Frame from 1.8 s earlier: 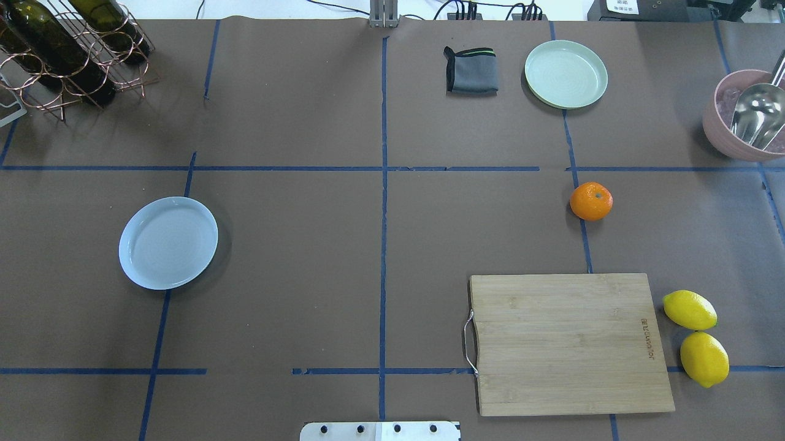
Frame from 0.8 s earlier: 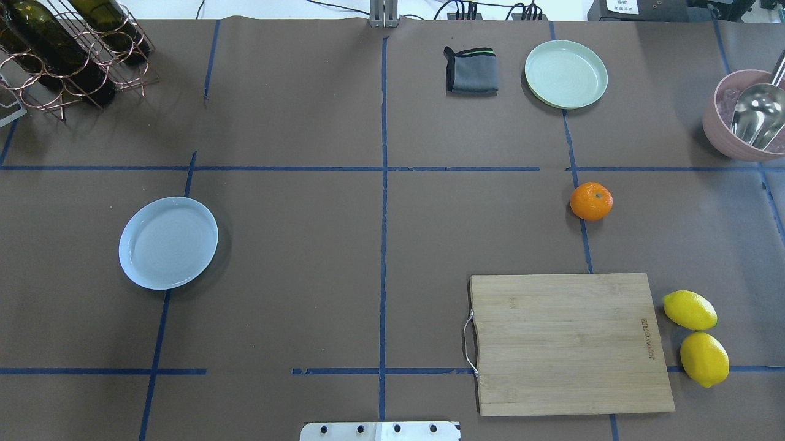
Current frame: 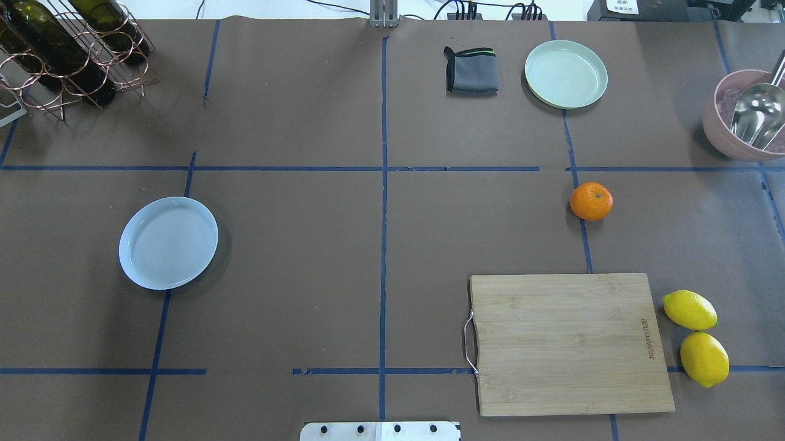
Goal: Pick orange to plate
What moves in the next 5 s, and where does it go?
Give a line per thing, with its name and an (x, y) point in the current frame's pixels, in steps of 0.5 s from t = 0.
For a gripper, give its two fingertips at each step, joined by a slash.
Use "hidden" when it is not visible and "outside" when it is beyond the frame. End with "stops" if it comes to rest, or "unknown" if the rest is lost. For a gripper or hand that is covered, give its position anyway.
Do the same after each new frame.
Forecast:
light blue plate: (168, 243) (168, 243) (168, 243) (168, 243) (168, 243) (207, 229) (274, 205) (350, 194) (385, 213) stops
robot's left gripper: outside outside/(11, 180) (77, 214)/(104, 217) (106, 233)/(129, 235) (117, 239)/(134, 240) (135, 239)/(136, 239) (196, 216)/(196, 216) (307, 194)/(308, 194) (341, 213)/(341, 213) (334, 214)/(348, 213) (251, 170)/(296, 179)

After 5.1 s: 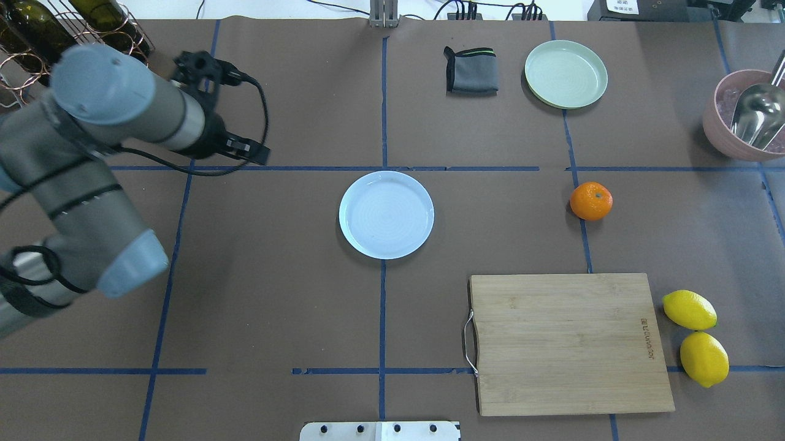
orange: (591, 201) (591, 201) (591, 201) (591, 201) (591, 201) (591, 201) (591, 201) (591, 201) (587, 198) (506, 188) (420, 190)
robot's left gripper: (215, 150)/(261, 163) outside/(26, 105) outside outside outside outside outside outside outside stops
robot's right gripper: outside outside (708, 113)/(748, 98) (619, 161)/(662, 148) (579, 190)/(621, 180) (576, 199)/(618, 189) (572, 204)/(613, 193) (568, 209)/(609, 198) (562, 207)/(596, 197) (488, 193)/(525, 188) (396, 193)/(435, 192)

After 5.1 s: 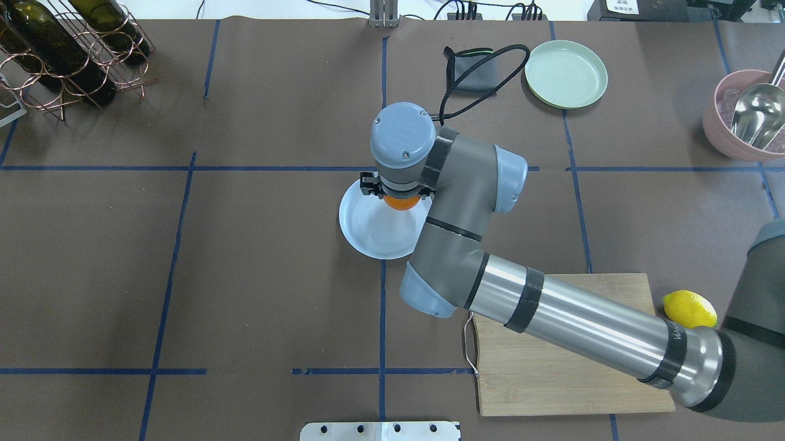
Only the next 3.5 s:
orange: (401, 191) (387, 206) stops
robot's right gripper: (383, 195)/(421, 195) (367, 212)/(404, 212) (362, 213)/(403, 213) (371, 179)/(416, 179) (478, 122)/(523, 115) (663, 88)/(706, 72) outside outside

